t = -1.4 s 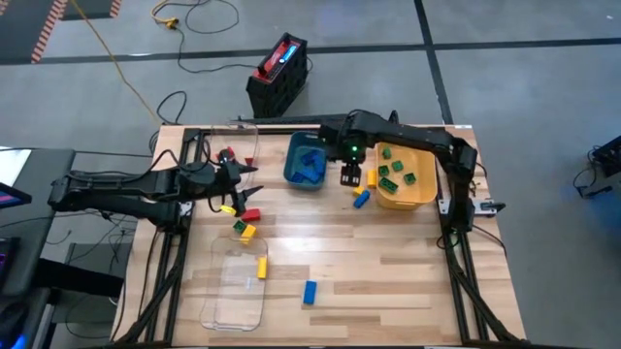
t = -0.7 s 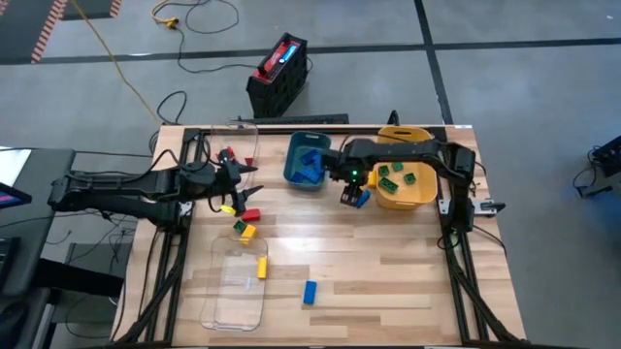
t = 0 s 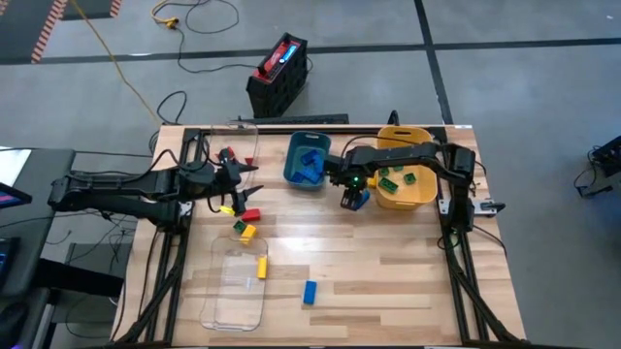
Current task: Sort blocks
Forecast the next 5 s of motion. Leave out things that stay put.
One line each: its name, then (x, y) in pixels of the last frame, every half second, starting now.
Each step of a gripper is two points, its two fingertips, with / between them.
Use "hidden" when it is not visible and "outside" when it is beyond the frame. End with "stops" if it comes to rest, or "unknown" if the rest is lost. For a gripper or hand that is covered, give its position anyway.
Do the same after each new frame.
small yellow cube: hidden hidden hidden (292, 225) (263, 247) (248, 257) stops
robot's left gripper: (259, 168)/(264, 184) (259, 167)/(264, 183) (260, 167)/(265, 183) (249, 169)/(253, 187) (239, 176)/(240, 194) (239, 176)/(240, 195) (245, 175)/(247, 193) (257, 178)/(261, 193) (259, 192)/(261, 206) (255, 205)/(256, 218) (252, 207)/(254, 220)
robot's right gripper: (353, 196)/(357, 186) (350, 194)/(351, 190) (317, 214)/(318, 208) (290, 234)/(289, 227) (259, 258)/(257, 251) (251, 264)/(246, 250) (267, 222)/(264, 205) (312, 222)/(312, 208) (326, 230)/(328, 218) stops

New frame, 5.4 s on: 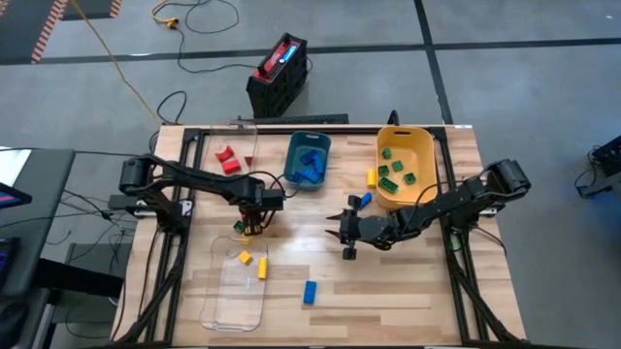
red rectangular block: (250, 215) (247, 198) (243, 182) (238, 174) stops
robot's left gripper: (253, 207)/(254, 218) (260, 214)/(260, 221) (260, 179)/(262, 186) (226, 161)/(230, 167) (224, 161)/(232, 173) (258, 184)/(255, 201) (248, 208)/(244, 224) (226, 209)/(218, 220) (233, 218)/(223, 225) (237, 223)/(228, 229) (239, 221)/(232, 230)

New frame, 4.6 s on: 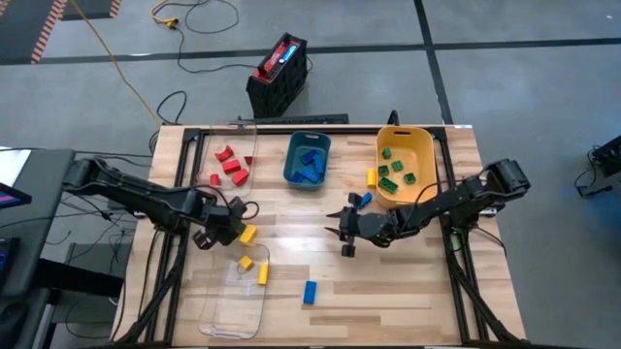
green brick: hidden hidden hidden hidden hidden (269, 206) (278, 210) (294, 217) (310, 224) (317, 227) (320, 226)
robot's left gripper: (237, 225)/(229, 232) (240, 221)/(234, 230) (244, 218)/(233, 232) (245, 224)/(235, 235) (242, 221)/(238, 228) (259, 204)/(256, 212) (287, 211)/(285, 220) (310, 229)/(307, 237) (320, 226)/(317, 235) (323, 224)/(320, 233) (323, 221)/(318, 237)
robot's right gripper: (325, 228)/(327, 217) (324, 226)/(326, 215) (324, 227)/(326, 216) (324, 228)/(326, 217) (324, 228)/(326, 217) (326, 229)/(328, 218) (321, 240)/(318, 227) (318, 237)/(314, 227) (317, 235)/(313, 225) (315, 229)/(312, 221) (315, 228)/(313, 221)

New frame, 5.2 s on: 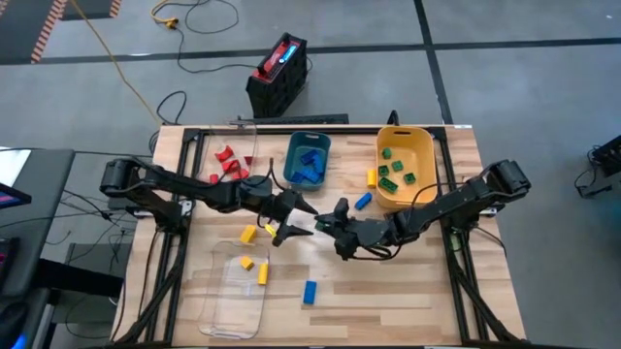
green brick: (321, 226) (351, 199) (381, 173) (392, 167) hidden hidden (398, 166) (398, 166) hidden hidden (398, 166)
robot's left gripper: (318, 214)/(313, 233) (309, 193)/(309, 213) (307, 193)/(307, 213) (304, 196)/(304, 216) (303, 202)/(302, 222) (303, 202)/(302, 221) (300, 206)/(299, 225) (296, 214)/(294, 233) (297, 217)/(295, 237) (294, 225)/(293, 244) (293, 227)/(292, 246)
robot's right gripper: (318, 227)/(317, 220) (350, 185)/(353, 177) (386, 165)/(392, 159) (400, 172)/(407, 166) (399, 173)/(410, 163) (368, 175)/(373, 160) (369, 204)/(363, 190) (365, 207)/(359, 196) (351, 204)/(350, 201) (305, 176)/(305, 171) (306, 169)/(307, 163)

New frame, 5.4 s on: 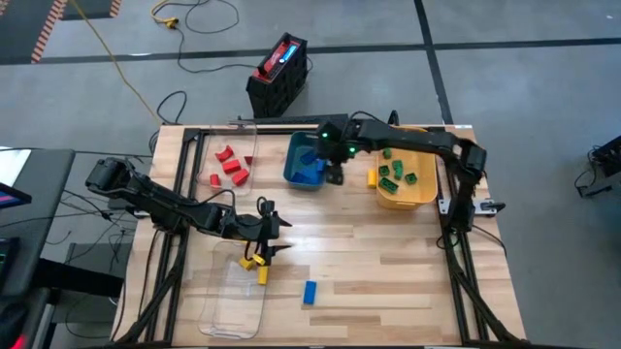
small yellow cube: (246, 263) (246, 263) (246, 263) (242, 262) (235, 261) stops
yellow cylinder block: (263, 273) (263, 273) (263, 273) (259, 272) (251, 271) (242, 271) stops
robot's left gripper: (292, 227)/(291, 246) (292, 227)/(291, 246) (292, 229)/(289, 248) (291, 231)/(288, 250) (288, 234)/(285, 252) (288, 234)/(285, 253) (287, 234)/(284, 253) (282, 233)/(278, 252) stops
robot's right gripper: (320, 171)/(322, 157) (356, 182)/(355, 167) (368, 187)/(368, 167) (369, 183)/(370, 162) (370, 186)/(369, 166) (365, 188)/(365, 170) (357, 191)/(359, 180) (351, 198)/(351, 196) (360, 199)/(359, 188) (363, 182)/(364, 165) (363, 175)/(374, 160)

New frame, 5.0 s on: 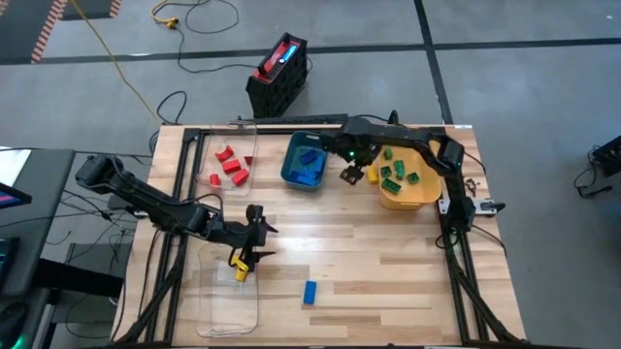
yellow cylinder block: (372, 174) (371, 175) (371, 175) (367, 181) (361, 187) hidden hidden (299, 226) (289, 231) (272, 234) (256, 233)
robot's left gripper: (279, 233)/(276, 252) (280, 233)/(276, 252) (279, 233)/(276, 252) (279, 233)/(276, 253) (279, 234)/(275, 254) (277, 235)/(274, 254) (277, 234)/(274, 254) (281, 228)/(282, 247) (288, 224)/(289, 244) (289, 227)/(289, 235) (270, 229)/(269, 237)
robot's right gripper: (363, 175)/(374, 160) (370, 178)/(375, 161) (367, 181)/(374, 165) (366, 182)/(373, 166) (358, 195)/(363, 179) (354, 198)/(357, 185) (344, 199)/(345, 194) (301, 214)/(301, 208) (288, 240)/(287, 234) (280, 239)/(279, 232) (302, 225)/(301, 206)

